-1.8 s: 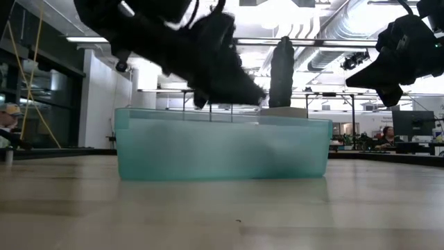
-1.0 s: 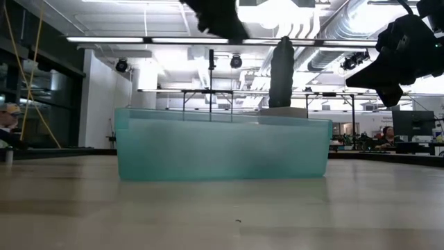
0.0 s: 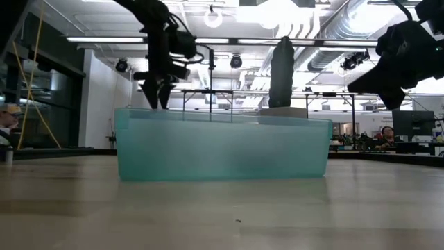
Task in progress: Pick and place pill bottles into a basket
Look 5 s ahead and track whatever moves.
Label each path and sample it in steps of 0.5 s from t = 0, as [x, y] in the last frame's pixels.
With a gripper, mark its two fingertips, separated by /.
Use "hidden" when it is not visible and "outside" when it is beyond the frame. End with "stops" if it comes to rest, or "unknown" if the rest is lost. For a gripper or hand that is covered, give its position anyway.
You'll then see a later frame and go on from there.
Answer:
white pill bottle: hidden hidden hidden hidden hidden hidden hidden hidden hidden [212, 85] [234, 63]
robot's left gripper: [165, 107]/[156, 109] [162, 134]/[150, 135] [167, 142]/[155, 144] [166, 152]/[154, 154] [169, 154]/[159, 156] [168, 155]/[160, 156] [166, 153]/[154, 156] [164, 154]/[157, 155] [165, 153]/[160, 154] [204, 112]/[205, 108] [246, 59]/[248, 51]

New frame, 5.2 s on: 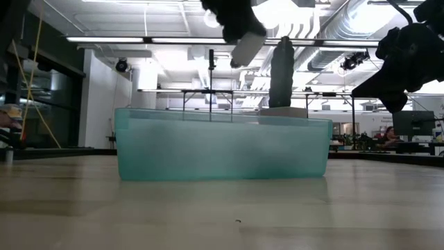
white pill bottle: [248, 47] [268, 47] [259, 67] [239, 100] [230, 111] [227, 122] [231, 129] hidden hidden hidden hidden
robot's left gripper: [261, 45]/[264, 35] [282, 43]/[288, 31] [272, 59]/[281, 47] [251, 90]/[261, 82] [236, 107]/[246, 99] [238, 105]/[245, 97] [243, 122]/[250, 117] [242, 123]/[253, 114] [253, 82]/[260, 72] [172, 55]/[172, 52] [128, 49]/[128, 48]
robot's right gripper: [352, 95]/[352, 95] [354, 95]/[353, 96] [355, 96]/[355, 96] [356, 97]/[356, 98] [356, 97]/[356, 98] [355, 97]/[355, 98] [355, 98]/[354, 98] [355, 98]/[354, 98] [355, 98]/[354, 98] [354, 97]/[354, 98] [345, 72]/[345, 72]

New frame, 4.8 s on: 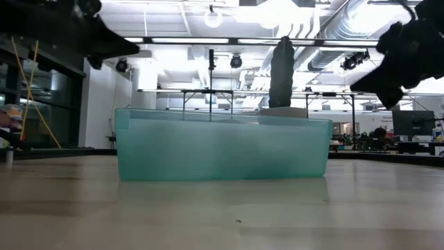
robot's left gripper: [142, 49]/[142, 48] [123, 51]/[123, 50] [125, 73]/[125, 72] [122, 81]/[122, 80] [122, 80]/[120, 77] [123, 84]/[118, 74] stops
robot's right gripper: [351, 91]/[351, 92] [343, 57]/[343, 57] [346, 41]/[346, 41] [344, 57]/[344, 57] [345, 73]/[345, 73] stops

